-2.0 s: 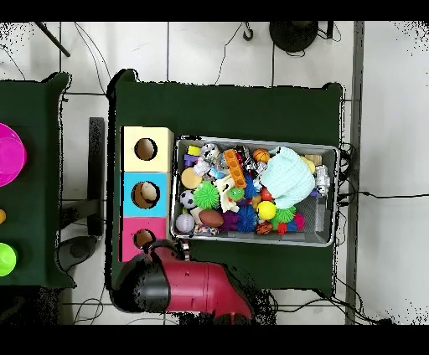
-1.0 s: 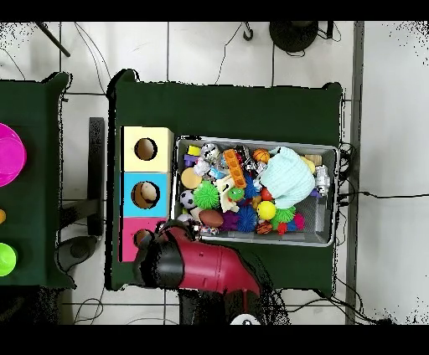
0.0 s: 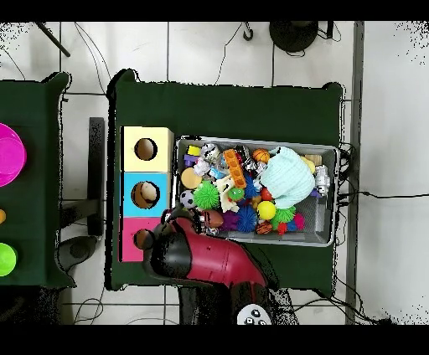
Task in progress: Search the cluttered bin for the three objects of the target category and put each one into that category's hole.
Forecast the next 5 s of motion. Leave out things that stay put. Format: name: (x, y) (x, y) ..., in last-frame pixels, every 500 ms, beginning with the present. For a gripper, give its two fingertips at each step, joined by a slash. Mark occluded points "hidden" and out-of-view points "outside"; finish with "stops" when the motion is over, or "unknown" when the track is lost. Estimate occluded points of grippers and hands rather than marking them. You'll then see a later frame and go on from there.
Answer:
gripper: (181, 208)/(196, 209) (177, 202)/(192, 202) (178, 193)/(193, 194) (182, 182)/(197, 184) (198, 168)/(212, 170) (199, 168)/(213, 170) (197, 168)/(210, 170) (196, 167)/(209, 169) (190, 169)/(202, 171) stops

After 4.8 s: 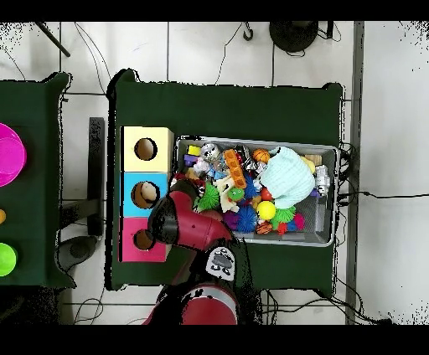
white and pink toy robot: (202, 167) (202, 167) (204, 167) (205, 166) (201, 162) (191, 155) (175, 156) (158, 162) (144, 171) (144, 171) (146, 162)
gripper: (190, 169)/(203, 172) (195, 165)/(207, 169) (199, 164)/(211, 168) (209, 164)/(209, 164) (205, 162)/(205, 162) (194, 155)/(195, 155) (183, 152)/(183, 152) (165, 160)/(165, 160) (148, 175)/(148, 175) (150, 174)/(151, 174) (151, 165)/(152, 166)

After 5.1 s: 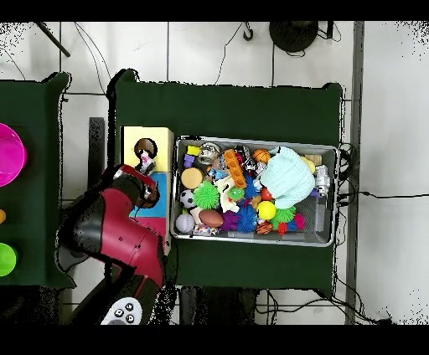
white and pink toy robot: (145, 159) (144, 149) (145, 141) (144, 140) (141, 143) (137, 148) (137, 147) (139, 147) stops
gripper: (151, 162)/(151, 163) (149, 150)/(150, 150) (150, 141)/(151, 141) (150, 137)/(151, 137) (144, 144)/(144, 145) (142, 150)/(143, 150) (142, 150)/(142, 151) (143, 151)/(144, 151) (142, 150)/(143, 151) (141, 150)/(141, 150) (144, 149)/(145, 149)

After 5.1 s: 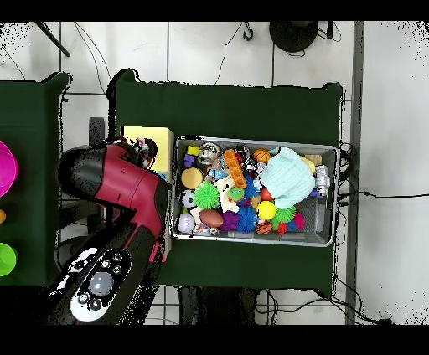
gripper: (145, 149)/(146, 149) (153, 143)/(154, 143) (155, 138)/(155, 138) (152, 136)/(152, 136) (149, 137)/(150, 138) (147, 139)/(148, 139) (150, 145)/(150, 145) (152, 151)/(152, 152) (152, 151)/(152, 151) (153, 152)/(153, 152) (154, 153)/(155, 154)

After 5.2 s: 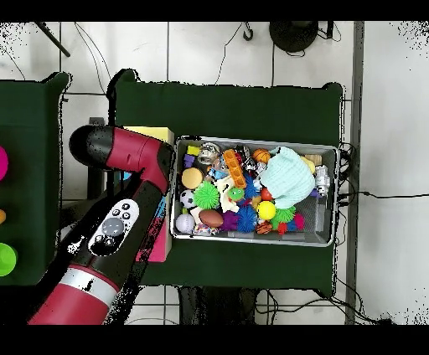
gripper: (150, 148)/(157, 154) (149, 148)/(157, 154) (153, 151)/(153, 151) (153, 151)/(153, 151) (147, 148)/(147, 148) (140, 147)/(140, 147) (126, 144)/(126, 144) (127, 144)/(127, 144) (149, 143)/(149, 143) (177, 150)/(177, 150) (196, 163)/(196, 163)

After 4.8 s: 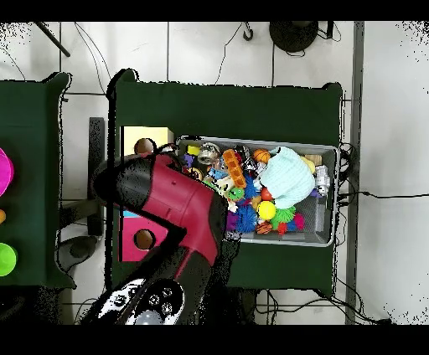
green spiky ball: (206, 195) hidden (206, 195) (206, 195) (207, 195) (207, 194) (207, 194) (208, 192) (212, 192) (224, 185) (231, 182)
brown toy football: hidden hidden hidden hidden (211, 218) (213, 216) (214, 215) (214, 214) (221, 212) (235, 206) (246, 202)
long orange block: (235, 168) (235, 168) (235, 168) (235, 168) (235, 168) (235, 168) (235, 168) (235, 167) (238, 167) (241, 170) (243, 169)
cream cloth: (227, 193) (227, 193) (227, 193) (227, 193) (227, 193) (227, 193) (228, 192) (228, 192) (231, 190) (240, 189) (245, 188)
round green toy: (236, 194) (236, 194) (236, 194) (236, 194) (236, 193) (237, 193) (238, 193) (239, 192) (245, 192) (258, 194) (261, 195)
gripper: (191, 160)/(191, 160) (200, 168)/(200, 168) (192, 178)/(192, 178) (189, 191)/(189, 191) (194, 207)/(194, 207) (199, 209)/(199, 209) (200, 208)/(200, 208) (201, 206)/(201, 206) (209, 203)/(209, 203) (225, 195)/(225, 195) (239, 196)/(239, 196)

